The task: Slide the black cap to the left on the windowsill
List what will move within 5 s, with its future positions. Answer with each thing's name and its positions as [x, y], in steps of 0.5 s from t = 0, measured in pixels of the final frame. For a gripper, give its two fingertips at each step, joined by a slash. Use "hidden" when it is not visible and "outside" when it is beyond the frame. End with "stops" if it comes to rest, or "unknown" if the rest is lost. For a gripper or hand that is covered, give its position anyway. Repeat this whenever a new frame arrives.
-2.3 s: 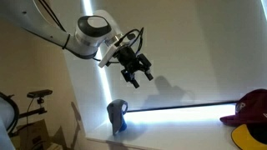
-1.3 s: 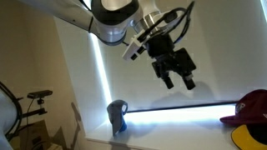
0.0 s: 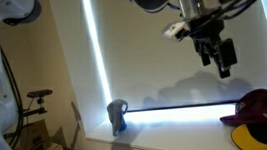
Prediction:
gripper: [227, 76]/[209, 65] [251, 107]/[234, 93] outside/[260, 102] outside/[261, 126] outside outside outside outside outside outside outside

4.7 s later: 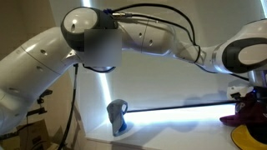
black cap with yellow brim: [255, 138] [255, 138] [255, 138] [255, 138] [256, 139] [256, 139] [256, 139] [262, 142] [265, 143] [264, 144] [261, 144]
maroon cap: [252, 109] [252, 109] [252, 109] [252, 109] [251, 110] [251, 111] [251, 111] [252, 115] stops
gripper: outside outside outside/[260, 136] [262, 145]/[261, 129] outside outside outside outside outside outside outside

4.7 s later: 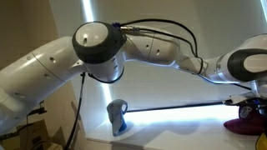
black cap with yellow brim: [263, 144] [259, 143] [256, 142] [253, 141] [253, 138] [255, 140] [260, 143] [258, 142] [249, 139] [240, 135] [210, 131]
maroon cap: [253, 117] [253, 115] [253, 113] [253, 111] [255, 108] [256, 109] [256, 111] [255, 110] [252, 107] [246, 106] [233, 108]
gripper: outside [257, 148]/[258, 148] [245, 147]/[245, 147] [244, 145]/[246, 141] [241, 129]/[251, 120] [243, 132]/[259, 123] outside outside [234, 144]/[245, 135] [227, 143]/[230, 134] [192, 135]/[192, 130]

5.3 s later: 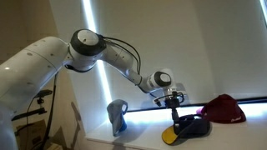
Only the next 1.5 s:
black cap with yellow brim: [188, 129] [183, 129] [169, 128] [156, 130]
gripper: [179, 132]/[178, 130] [178, 129]/[173, 131] [167, 132]/[160, 130] [152, 133]/[144, 127]

